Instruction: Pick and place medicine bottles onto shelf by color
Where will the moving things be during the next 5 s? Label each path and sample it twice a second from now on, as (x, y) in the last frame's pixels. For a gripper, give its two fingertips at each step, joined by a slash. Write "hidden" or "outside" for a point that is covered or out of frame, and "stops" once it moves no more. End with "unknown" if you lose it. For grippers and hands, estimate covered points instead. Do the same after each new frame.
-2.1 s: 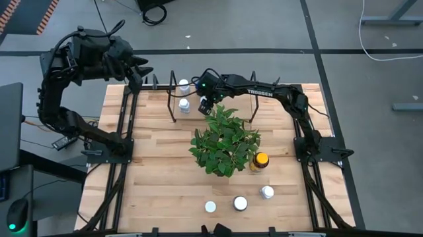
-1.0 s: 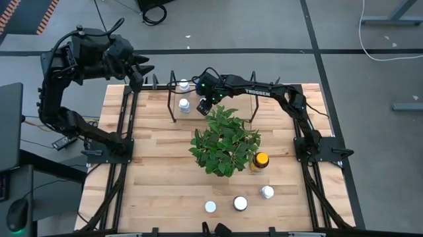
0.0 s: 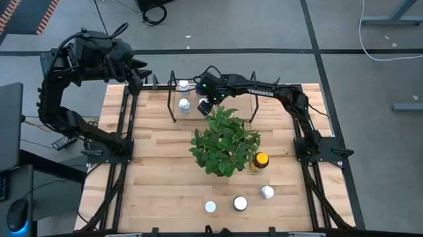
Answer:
robot's left gripper: (148, 65)/(152, 72) (148, 68)/(153, 74) (150, 69)/(155, 74) (151, 68)/(156, 72) (148, 63)/(154, 68) (153, 62)/(159, 67) (170, 62)/(173, 69) (192, 88)/(194, 95) (192, 96)/(194, 103) (190, 100)/(192, 107) (188, 103)/(191, 110)
robot's right gripper: (203, 108)/(209, 101) (214, 106)/(220, 98) (229, 95)/(236, 87) (251, 99)/(258, 90) (265, 103)/(272, 94) (274, 130)/(281, 122) (274, 151)/(280, 143) (274, 162)/(277, 152) (269, 164)/(272, 151) (262, 165)/(266, 150) (260, 166)/(264, 153)

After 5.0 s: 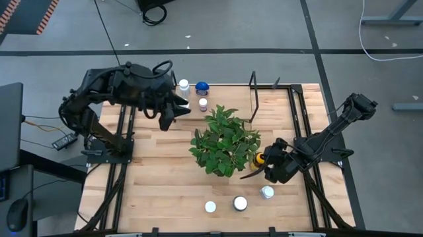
amber bottle with yellow cap: (259, 162) (258, 161) (260, 158) (265, 136) (256, 104) (239, 85) (228, 85) (225, 86) stops
robot's left gripper: (188, 103)/(191, 110) (188, 103)/(190, 110) (187, 104)/(190, 111) (187, 103)/(189, 111) (186, 99)/(189, 106) (184, 63)/(188, 71) (170, 41)/(174, 47) (175, 42)/(178, 48) (175, 41)/(179, 46) (175, 42)/(179, 47) (178, 46)/(182, 51)
robot's right gripper: (260, 166)/(264, 153) (259, 165)/(263, 154) (260, 162)/(263, 154) (268, 141)/(273, 131) (260, 102)/(267, 94) (238, 88)/(243, 81) (227, 85)/(232, 78) (224, 84)/(228, 78) (223, 85)/(229, 78) (224, 79)/(230, 72) (240, 86)/(246, 79)

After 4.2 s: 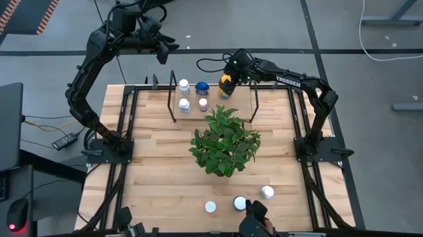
robot's left gripper: (175, 41)/(179, 46) (177, 43)/(180, 48) (180, 50)/(183, 55) (185, 58)/(189, 63) (188, 63)/(192, 67) (190, 63)/(193, 68) (191, 65)/(194, 70) (194, 69)/(197, 74) (196, 75)/(200, 80) (196, 86)/(199, 92) (195, 87)/(199, 92)
robot's right gripper: (223, 84)/(229, 77) (229, 80)/(235, 73) (245, 84)/(251, 76) (261, 82)/(268, 75) (274, 85)/(280, 77) (272, 110)/(276, 102) (272, 151)/(274, 143) (273, 175)/(273, 165) (270, 195)/(270, 184) stops

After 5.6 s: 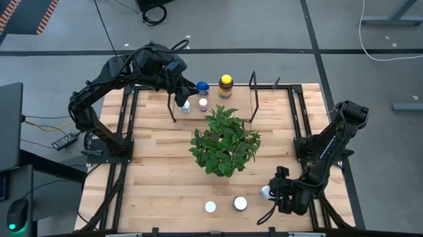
white medicine bottle: (266, 192) (266, 192) (266, 192) (268, 189) (275, 167) (275, 132) (263, 106) (243, 92) (227, 95) (222, 101) (222, 103)
robot's left gripper: (195, 86)/(199, 91) (195, 85)/(199, 91) (195, 85)/(199, 91) (195, 85)/(199, 91) (195, 85)/(198, 91) (193, 79)/(197, 85) (190, 67)/(194, 73) (183, 58)/(188, 64) (177, 51)/(182, 56) (167, 49)/(173, 53) (166, 47)/(172, 51)
robot's right gripper: (269, 199)/(269, 185) (267, 198)/(267, 184) (268, 196)/(267, 186) (268, 196)/(268, 187) (275, 172)/(278, 163) (276, 134)/(279, 127) (263, 103)/(268, 97) (240, 89)/(244, 83) (224, 95)/(226, 89) (219, 100)/(221, 94) (220, 104)/(223, 99)

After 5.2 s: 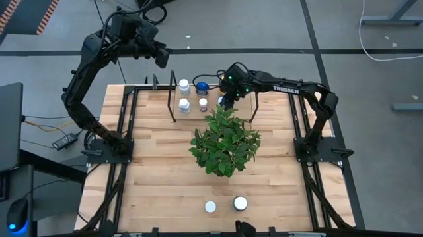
robot's left gripper: (166, 46)/(172, 51) (166, 46)/(172, 51) (166, 46)/(172, 51) (166, 48)/(171, 52) (165, 48)/(171, 53) (163, 51)/(169, 55) (168, 62)/(173, 66) (177, 83)/(182, 88) (181, 103)/(185, 108) (182, 114)/(185, 120) (181, 123)/(184, 129)
robot's right gripper: (220, 104)/(223, 99) (220, 103)/(223, 98) (220, 104)/(223, 99) (219, 105)/(223, 99) (220, 105)/(225, 98) (227, 99)/(232, 92) (237, 102)/(243, 94) (254, 128)/(257, 120) (261, 154)/(263, 143) (256, 181)/(256, 168) (255, 202)/(254, 188)

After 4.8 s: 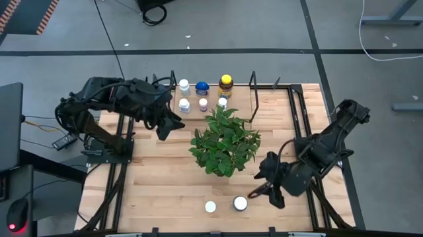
robot's left gripper: (181, 120)/(185, 125) (180, 129)/(183, 136) (176, 144)/(177, 152) stops
robot's right gripper: (255, 193)/(255, 179) (252, 208)/(252, 194) (245, 215)/(246, 201) (239, 212)/(240, 198) (240, 211)/(241, 194) (238, 211)/(240, 193) (238, 212)/(240, 194) (238, 210)/(240, 193) (238, 209)/(239, 196) (238, 210)/(239, 202) (244, 212)/(244, 209)

